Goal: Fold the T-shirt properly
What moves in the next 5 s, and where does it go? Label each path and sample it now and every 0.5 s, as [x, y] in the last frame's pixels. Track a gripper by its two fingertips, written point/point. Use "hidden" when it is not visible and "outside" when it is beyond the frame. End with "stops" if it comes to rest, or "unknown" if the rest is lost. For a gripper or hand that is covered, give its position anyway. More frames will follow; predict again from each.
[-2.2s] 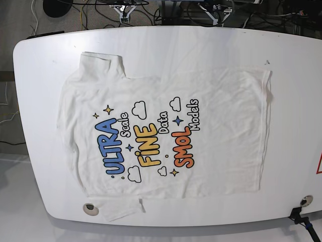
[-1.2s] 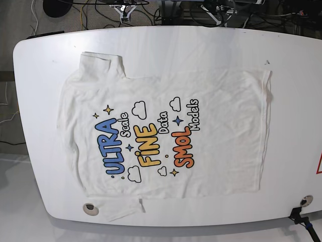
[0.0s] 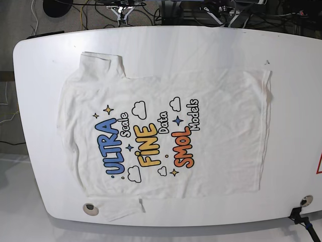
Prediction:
robot's left gripper: [220, 17]/[220, 17] [220, 19]/[220, 19] [221, 17]/[221, 17] [223, 13]/[223, 13] [241, 4]/[240, 4] outside outside [259, 6]/[259, 6] [261, 31]/[261, 30] [264, 63]/[264, 63] [263, 64]/[256, 62]
robot's right gripper: [127, 4]/[127, 4] [127, 3]/[127, 3] [127, 4]/[127, 4] [127, 4]/[127, 4] outside outside outside outside [83, 26]/[83, 26] [94, 51]/[94, 51] [102, 49]/[89, 50]

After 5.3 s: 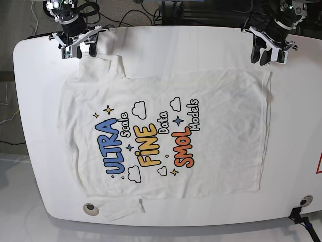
robot's left gripper: [261, 65]/[254, 63] [266, 64]/[259, 63] [273, 67]/[266, 66] [273, 68]/[266, 67] [273, 67]/[266, 66] [273, 72]/[266, 71] [275, 68]/[268, 68] [277, 69]/[273, 70] [271, 73]/[268, 74] [269, 75]/[269, 75] [274, 66]/[272, 66]
robot's right gripper: [94, 58]/[82, 58] [80, 68]/[67, 67] [82, 69]/[70, 67] [85, 72]/[74, 70] [84, 62]/[73, 60] [82, 60]/[78, 60] [83, 63]/[76, 61] [82, 63]/[80, 63] stops

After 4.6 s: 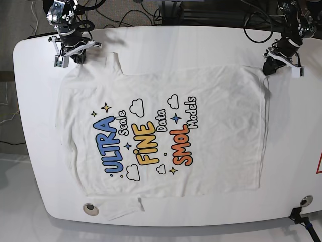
white printed T-shirt: [157, 133] [157, 132] [157, 132] [157, 132] [157, 130] [157, 121] [158, 116] [158, 120] [161, 129] [163, 137] [162, 140]
robot's left gripper: [270, 74]/[269, 74] [276, 68]/[273, 69] [278, 80]/[269, 81] [260, 84]/[252, 86] [249, 86]/[248, 86] [246, 76]/[246, 76] [257, 67]/[257, 67] [259, 77]/[258, 77] [264, 104]/[264, 104] [264, 109]/[264, 109] [268, 121]/[267, 122]
robot's right gripper: [80, 63]/[79, 63] [80, 62]/[79, 62] [80, 62]/[80, 62] [80, 62]/[79, 62] [80, 63]/[79, 63] [74, 58]/[73, 58] [69, 54]/[68, 54] [62, 73]/[61, 73] [55, 106]/[54, 106] [62, 119]/[61, 118] [61, 129]/[60, 128]

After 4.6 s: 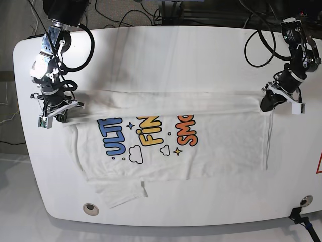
white printed T-shirt: [163, 139] [162, 140] [160, 141] [159, 142] [159, 142] [159, 142] [159, 142] [158, 143] [156, 146] [155, 146] [158, 138]
robot's left gripper: [267, 112]/[267, 112] [268, 123]/[267, 123] [273, 127]/[267, 128] [273, 119]/[267, 120] [273, 114]/[266, 115] [271, 111]/[263, 112] [275, 112]/[267, 113] [260, 108]/[260, 108] [259, 118]/[258, 118] [260, 120]/[260, 120] [266, 104]/[266, 104]
robot's right gripper: [62, 121]/[61, 121] [62, 131]/[61, 131] [67, 140]/[62, 139] [73, 142]/[64, 138] [74, 131]/[64, 128] [72, 128]/[62, 125] [71, 127]/[61, 124] [68, 125]/[67, 125] [72, 124]/[72, 123] [74, 122]/[74, 122] [73, 112]/[68, 111]

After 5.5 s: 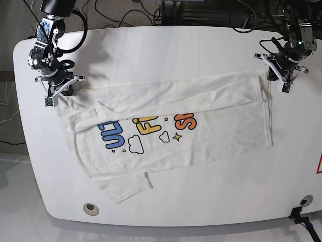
white printed T-shirt: [161, 127] [159, 125] [157, 124] [155, 123] [151, 121] [147, 118] stops
robot's left gripper: [270, 82]/[270, 82] [278, 73]/[278, 73] [277, 96]/[276, 96] [276, 85]/[276, 85] [273, 73]/[273, 73] [291, 94]/[291, 94] [287, 95]/[286, 95] [287, 96]/[287, 96] [294, 99]/[286, 99] [287, 105]/[278, 105] [281, 107]/[273, 106]
robot's right gripper: [70, 94]/[70, 94] [67, 78]/[67, 78] [65, 87]/[64, 87] [61, 90]/[61, 90] [58, 87]/[58, 87] [51, 91]/[51, 91] [72, 88]/[72, 88] [67, 95]/[66, 95] [55, 95]/[44, 94] [42, 86]/[29, 84] [45, 87]/[32, 85]

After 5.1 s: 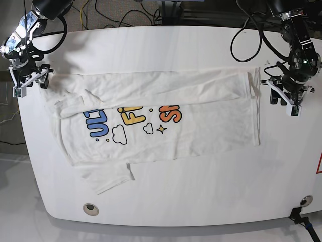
white printed T-shirt: [147, 118] [147, 118] [147, 118] [147, 118] [147, 118] [147, 118] [147, 118] [146, 119] [148, 113] [150, 105] [152, 98]
robot's left gripper: [281, 107]/[273, 106] [281, 109]/[273, 108] [281, 109]/[273, 108] [265, 98]/[257, 97] [264, 83]/[250, 79] [266, 80]/[252, 77] [258, 80]/[244, 77] [252, 80]/[248, 79] [252, 81]/[251, 81] [256, 68]/[255, 68] [259, 52]/[259, 52]
robot's right gripper: [45, 89]/[32, 87] [52, 85]/[39, 82] [47, 85]/[44, 85] [46, 86]/[45, 86] [46, 86]/[45, 86] [46, 86]/[45, 86] [46, 86]/[45, 86] [46, 86]/[45, 86] [46, 82]/[45, 82] [50, 70]/[49, 70] [55, 52]/[54, 52]

